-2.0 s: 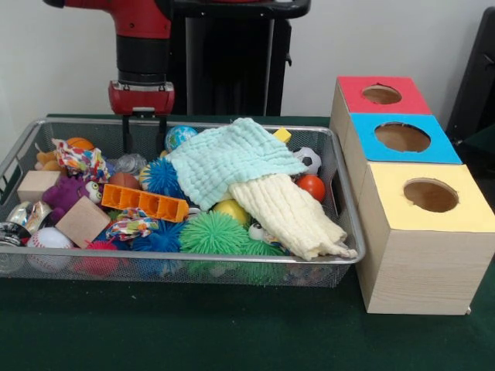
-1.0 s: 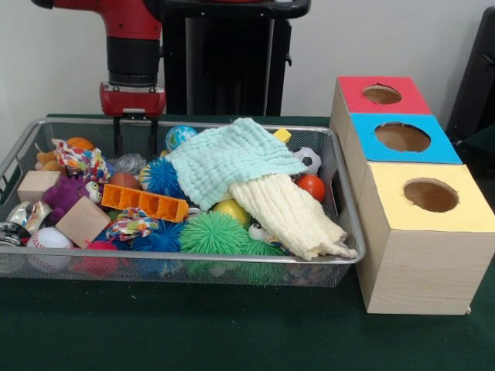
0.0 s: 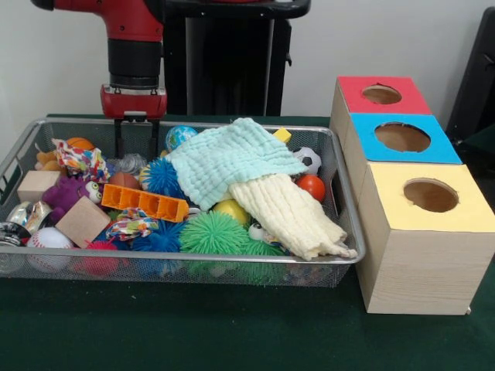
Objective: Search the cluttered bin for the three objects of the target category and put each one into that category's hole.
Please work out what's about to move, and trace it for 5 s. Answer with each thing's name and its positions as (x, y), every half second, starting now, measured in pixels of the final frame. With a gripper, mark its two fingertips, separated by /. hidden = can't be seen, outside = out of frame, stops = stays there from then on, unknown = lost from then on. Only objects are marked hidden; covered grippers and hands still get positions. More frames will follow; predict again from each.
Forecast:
gripper: (146, 157)/(122, 157) (145, 158)/(121, 159) (142, 163)/(118, 164) (141, 170)/(117, 170) (143, 170)/(119, 170) (140, 170)/(116, 171) stops

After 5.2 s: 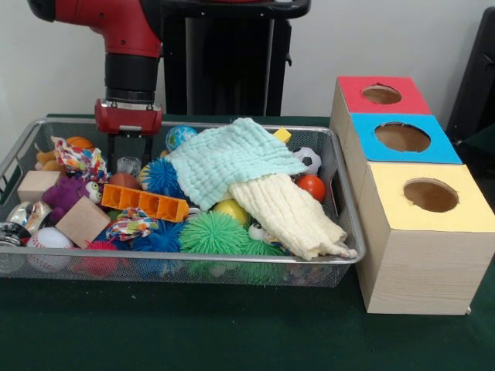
gripper: (138, 173)/(114, 173) (138, 173)/(113, 173) (138, 173)/(113, 173) (137, 173)/(113, 172) (130, 165)/(106, 164) (127, 154)/(102, 153) (128, 154)/(103, 153) (130, 155)/(105, 154) (146, 157)/(123, 157) (150, 160)/(127, 160) (149, 161)/(126, 160)

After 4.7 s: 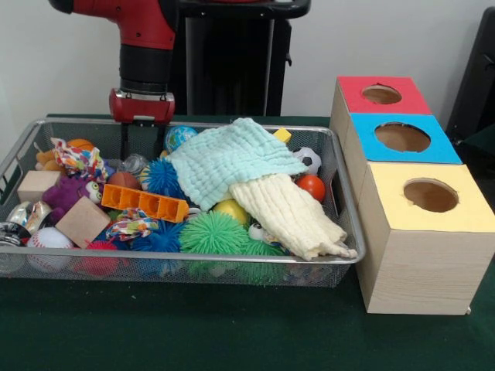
gripper: (150, 160)/(127, 160) (149, 161)/(126, 160) (143, 160)/(120, 159) (131, 160)/(120, 160) (129, 160)/(120, 159) (125, 157)/(118, 157) (122, 147)/(119, 147) (121, 147)/(120, 147) (122, 149)/(122, 149) (117, 147)/(116, 147) (129, 148)/(103, 146)

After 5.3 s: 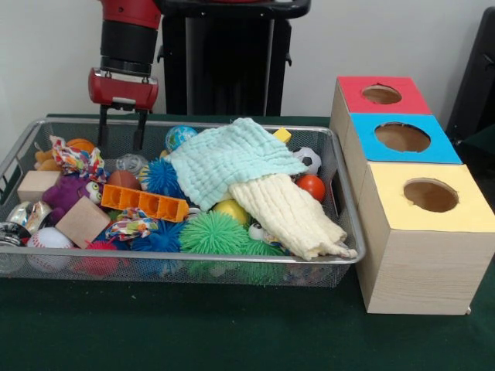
gripper: (129, 148)/(104, 146) (130, 148)/(105, 146) (132, 149)/(107, 147) (137, 150)/(112, 148) (140, 151)/(115, 150) (146, 154)/(122, 154) (154, 159)/(130, 159) (154, 159)/(130, 159) (144, 157)/(120, 157) (141, 157)/(117, 157) (147, 159)/(124, 159)

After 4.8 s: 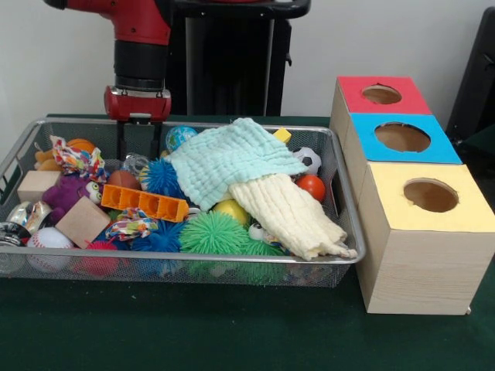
crumpled clear plastic bottle: (131, 165) (131, 166) (128, 166) (126, 167) (124, 167) (123, 168) (121, 169) stops
gripper: (146, 159)/(123, 159) (145, 159)/(122, 159) (139, 161)/(116, 160) (137, 162)/(113, 161) (133, 161)/(110, 160) (131, 163)/(108, 162) (129, 165)/(106, 164) (126, 166)/(103, 165) (125, 166)/(104, 165) (116, 166)/(109, 165) (116, 166)/(108, 165)

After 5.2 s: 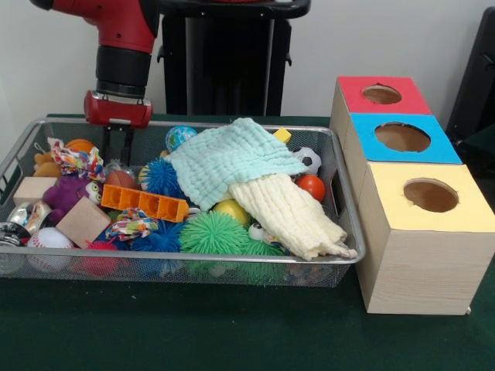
crumpled clear plastic bottle: (118, 170) (118, 169) (122, 166) (124, 163) (124, 162) (125, 164) (127, 165) stops
gripper: (115, 166)/(108, 165) (115, 165)/(108, 165) (121, 160)/(113, 160) (123, 153)/(117, 152) (119, 151)/(117, 151) (124, 148)/(123, 148) (139, 146)/(115, 144) (139, 146)/(115, 144) (144, 148)/(121, 147) (151, 157)/(128, 157) (148, 157)/(125, 156)

